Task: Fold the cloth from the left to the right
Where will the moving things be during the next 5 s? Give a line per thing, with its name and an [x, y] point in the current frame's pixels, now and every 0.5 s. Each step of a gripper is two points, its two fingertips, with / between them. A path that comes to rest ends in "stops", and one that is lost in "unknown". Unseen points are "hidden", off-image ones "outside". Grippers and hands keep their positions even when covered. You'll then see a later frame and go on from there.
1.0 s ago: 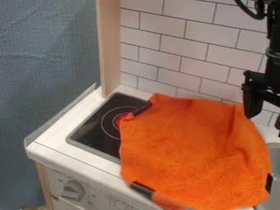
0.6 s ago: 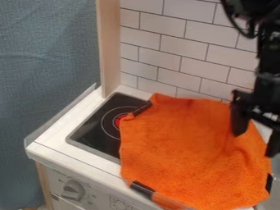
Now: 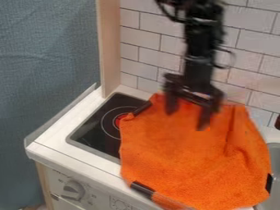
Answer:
orange cloth: [193, 151] [193, 151] [193, 151] [192, 151] [190, 151] [180, 146] [165, 139] [161, 136] [165, 136] [176, 141] [181, 146]
black robot gripper: [170, 114]/[201, 130] [135, 105]/[161, 118] [119, 105]/[144, 118] [125, 110]/[142, 118] [130, 114]/[139, 119] [124, 112]/[129, 115] [109, 105]/[115, 108] [116, 97]/[123, 99] [137, 87]/[144, 90] [184, 101]/[191, 106] [200, 134]/[207, 138]

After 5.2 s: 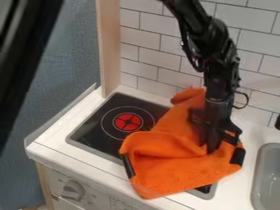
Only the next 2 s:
black robot gripper: [203, 148]/[211, 153] [205, 148]/[213, 153] [198, 131]/[224, 146] [197, 121]/[225, 136] [196, 110]/[225, 126]

